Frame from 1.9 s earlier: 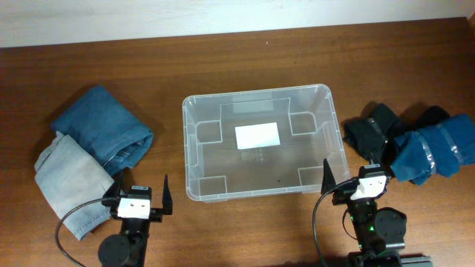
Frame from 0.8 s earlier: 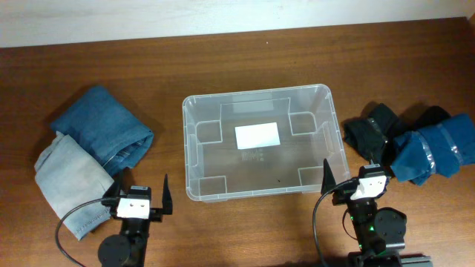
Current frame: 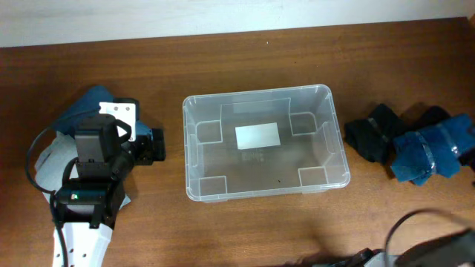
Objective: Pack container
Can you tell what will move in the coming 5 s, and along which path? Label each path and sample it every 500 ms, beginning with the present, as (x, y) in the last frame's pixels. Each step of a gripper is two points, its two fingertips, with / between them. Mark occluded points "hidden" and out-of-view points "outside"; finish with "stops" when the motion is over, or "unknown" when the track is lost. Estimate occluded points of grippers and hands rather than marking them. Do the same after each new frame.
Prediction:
clear plastic bin: (264, 142) (264, 142) (264, 142) (264, 142) (264, 142) (264, 142) (264, 142) (262, 141) (254, 141) (250, 141) (250, 141)
blue taped clothing bundle: (434, 149) (428, 141) (368, 116) (279, 113) (241, 137) (226, 147) (226, 147) (223, 148) (215, 150) stops
robot's left gripper: (118, 128)/(161, 128) (117, 125)/(160, 126) (116, 125)/(159, 126) (96, 145)/(139, 138) (86, 151)/(129, 140) stops
robot's right gripper: (459, 157)/outside (432, 142)/(438, 151) (435, 97)/(436, 98) (266, 120)/(268, 120) (226, 142)/(243, 139) (235, 140)/(266, 136) (265, 123)/(266, 123) (246, 144)/(246, 144) (232, 143)/(232, 143) (243, 106)/(272, 99) (392, 95)/(424, 114)

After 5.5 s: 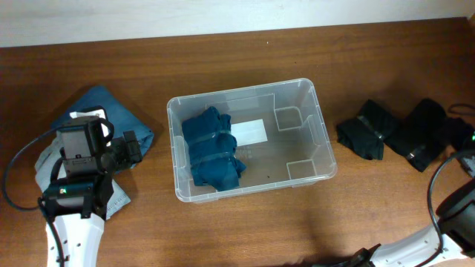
large black taped clothing bundle: (425, 134) (422, 106) (419, 78) (377, 83) (278, 140) (283, 141) stops
small black taped clothing bundle: (369, 131) (366, 130) (363, 130) (361, 130) (361, 130) (361, 130) (360, 129) (353, 121) (345, 87) (281, 136) (265, 151)
robot's left gripper: (85, 149)/(128, 138) (85, 149)/(128, 138) (85, 149)/(128, 138) (85, 149)/(128, 138) (85, 149)/(128, 138) (85, 149)/(128, 138) (85, 149)/(128, 138) (85, 149)/(128, 138) (85, 149)/(128, 138) (86, 148)/(129, 138) (129, 119)/(129, 119)
robot's right gripper: (437, 134)/(458, 162) (419, 134)/(427, 148) (424, 124)/(426, 126) (338, 101)/(341, 102) (276, 137)/(294, 136) (346, 64)/(390, 68) (361, 122)/(386, 141) (362, 134)/(362, 134) (378, 84)/(378, 84) (275, 143)/(277, 142) (264, 122)/(297, 108)

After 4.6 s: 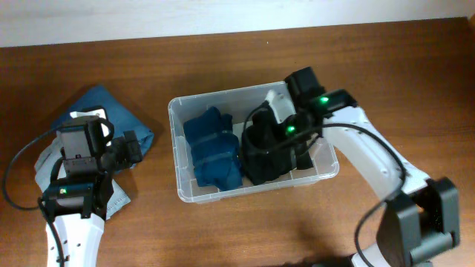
folded light blue jeans: (79, 185) (79, 185) (79, 185) (79, 185) (79, 185) (79, 185) (79, 185) (79, 185) (82, 175) (86, 152) (89, 128)
folded dark blue jeans: (103, 130) (103, 130) (103, 130) (103, 130) (103, 130) (103, 130) (103, 130) (103, 130) (105, 129) (109, 125) (113, 122)
robot's left gripper: (86, 148)/(129, 138) (142, 116)/(142, 116) (188, 109)/(188, 109) (190, 97)/(190, 97) (148, 109)/(185, 111) (31, 202)/(58, 166) (65, 224)/(82, 191) (51, 227)/(72, 193) (60, 224)/(78, 192) (86, 192)/(87, 190) (78, 146)/(80, 143)
robot's right gripper: (262, 146)/(273, 143) (272, 108)/(309, 93) (309, 106)/(349, 97) (309, 107)/(349, 98) (319, 106)/(360, 99) (326, 104)/(368, 99) stops

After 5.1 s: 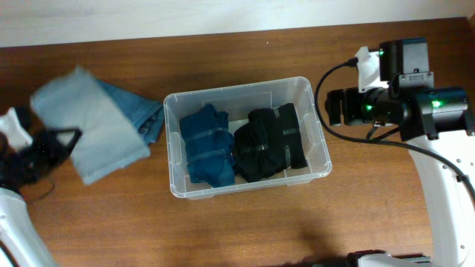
folded light blue jeans: (90, 125) (207, 99) (281, 129) (280, 134) stops
folded dark blue jeans: (114, 122) (114, 122) (114, 122) (114, 122) (114, 122) (114, 122) (114, 122) (115, 121) (112, 108) (149, 108) (226, 128)
robot's left gripper: (77, 132)/(80, 129) (220, 94)/(225, 94) (273, 132)/(279, 131) (276, 137)/(281, 135) (247, 131)/(271, 122) (129, 100)/(159, 79) (98, 150)/(118, 122) (109, 139)/(115, 129) (109, 124)/(110, 121) (162, 99)/(166, 97) (220, 126)/(225, 125)
robot's right gripper: (328, 106)/(370, 102) (385, 101)/(429, 112) (383, 101)/(427, 112) (382, 101)/(426, 112) (381, 101)/(425, 112) (381, 101)/(425, 112) (380, 101)/(423, 112) stops

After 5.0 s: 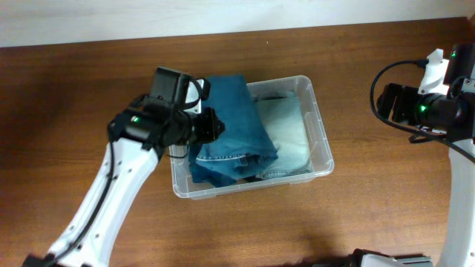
clear plastic bin: (249, 137) (249, 137) (249, 137) (250, 140) (255, 145) (259, 151) stops
folded light blue jeans: (282, 135) (282, 135) (282, 135) (284, 137) (288, 143) (292, 148) stops
folded dark blue jeans: (232, 129) (225, 133) (220, 136) (222, 139) (227, 146) (231, 153) stops
robot's left gripper: (219, 128)/(224, 127) (186, 148)/(209, 144) (193, 73)/(201, 72) (253, 151)/(254, 151) (229, 130)/(232, 130) (123, 87)/(162, 77) (99, 96)/(139, 83) (105, 152)/(146, 141) (114, 194)/(153, 183) stops
robot's right gripper: (378, 102)/(421, 113) (378, 102)/(421, 113) (378, 102)/(421, 113) (378, 102)/(421, 113) (372, 101)/(414, 109) (322, 87)/(360, 79) (336, 84)/(379, 76) (342, 147)/(386, 138) (341, 166)/(383, 157) (345, 158)/(390, 149) (340, 161)/(385, 153)

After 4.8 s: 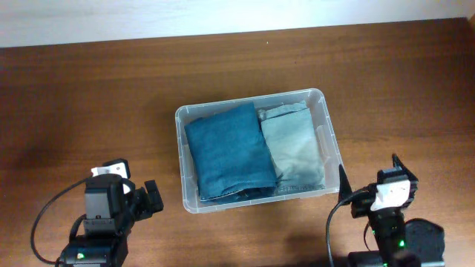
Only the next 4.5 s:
robot's left gripper: (114, 195)/(153, 184) (114, 195)/(153, 184) (114, 195)/(153, 184) (114, 195)/(153, 184) (114, 195)/(153, 184) (100, 156)/(145, 153) (102, 167)/(149, 165) (119, 171)/(162, 176) stops
robot's right gripper: (341, 165)/(386, 157) (334, 153)/(378, 145) (333, 152)/(376, 146) (328, 160)/(367, 153) stops

